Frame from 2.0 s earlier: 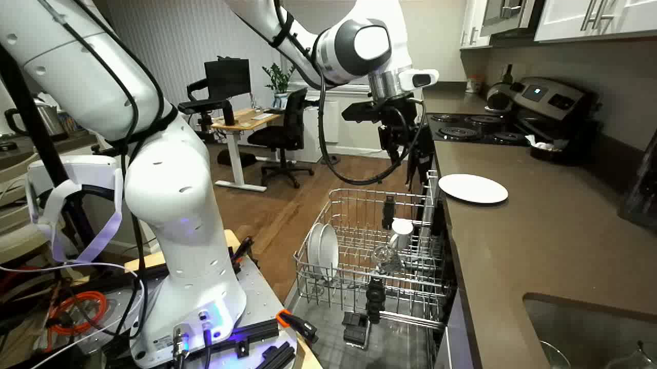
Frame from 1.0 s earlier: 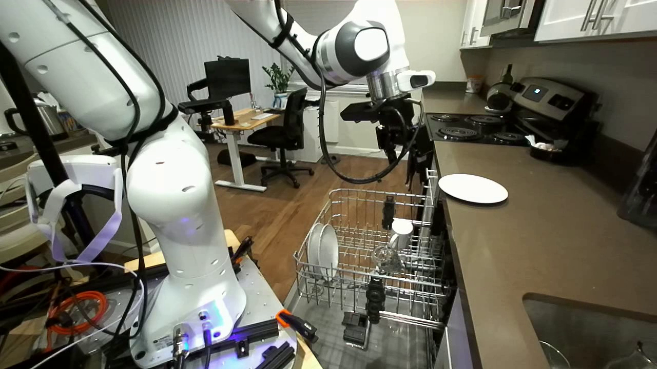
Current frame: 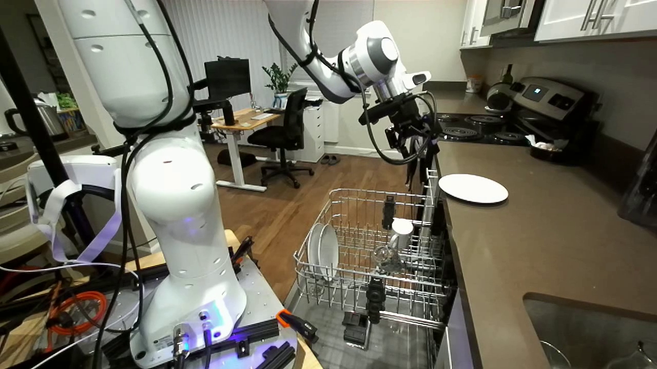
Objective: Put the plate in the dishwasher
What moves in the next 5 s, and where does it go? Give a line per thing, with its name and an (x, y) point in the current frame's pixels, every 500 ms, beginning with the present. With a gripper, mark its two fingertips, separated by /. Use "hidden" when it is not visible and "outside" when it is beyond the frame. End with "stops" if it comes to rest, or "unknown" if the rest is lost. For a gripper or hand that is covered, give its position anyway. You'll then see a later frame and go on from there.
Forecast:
gripper: (436, 154)/(409, 160) (440, 151)/(414, 158) (441, 151)/(415, 159) (440, 160)/(415, 167) (442, 162)/(417, 171) (443, 165)/(420, 177) (455, 169)/(433, 183) (461, 174)/(442, 188) (458, 181)/(444, 191) (450, 185)/(445, 189) (453, 180)/(450, 182)

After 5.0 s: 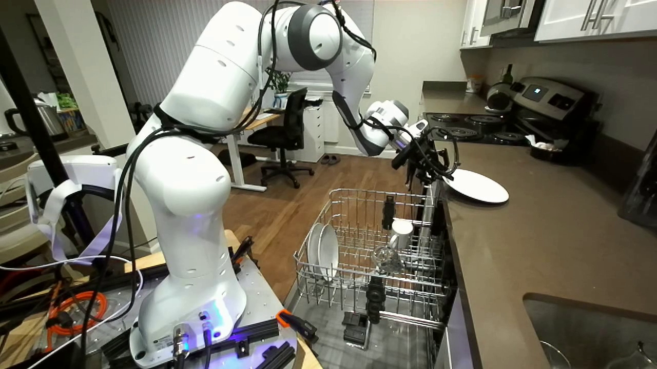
white plate: (475, 186) (471, 179) (456, 174) (427, 169) (394, 171) (371, 166) (366, 162) (359, 169) (353, 181) (346, 189) (341, 201)
gripper: (453, 180)/(450, 182) (450, 171)/(448, 173) (434, 166)/(432, 169) (407, 162)/(404, 165) (372, 163)/(370, 165) (355, 153)/(352, 155) (352, 144)/(349, 145) (349, 150)/(345, 151) (346, 163)/(342, 163) (341, 170)/(338, 170) (338, 181)/(335, 180)

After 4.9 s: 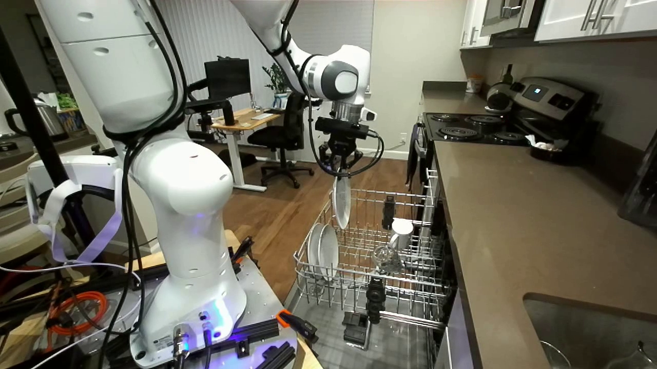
white plate: (342, 200) (335, 209) (330, 216) (329, 224) (332, 229) (337, 233) (340, 237) (341, 239) (341, 240) (339, 243) (337, 248)
gripper: (339, 180)/(335, 179) (334, 190)/(330, 189) (329, 196)/(325, 194) (327, 202)/(324, 201) (330, 207)/(327, 206) (337, 213)/(334, 212) (339, 217)/(336, 216) (339, 219)/(336, 218) (339, 219)/(336, 218) (338, 221)/(335, 221) (336, 226)/(333, 225)

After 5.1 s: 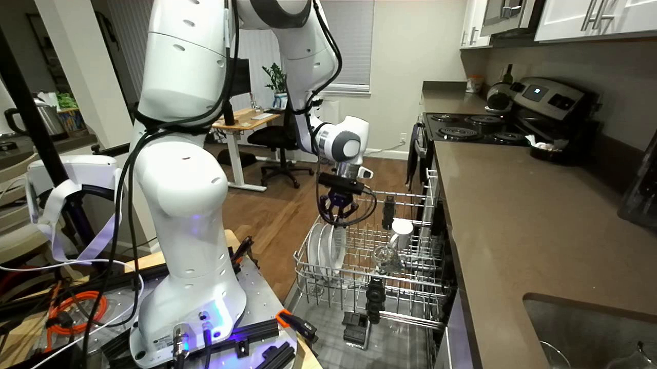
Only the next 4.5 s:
gripper: (335, 227)/(332, 226) (333, 232)/(330, 231) (334, 234)/(331, 233) (336, 236)/(333, 236) (340, 235)/(337, 234) (341, 236)/(337, 235) (344, 237)/(330, 232) (355, 222)/(331, 216) (364, 200)/(339, 196) (366, 191)/(341, 189)

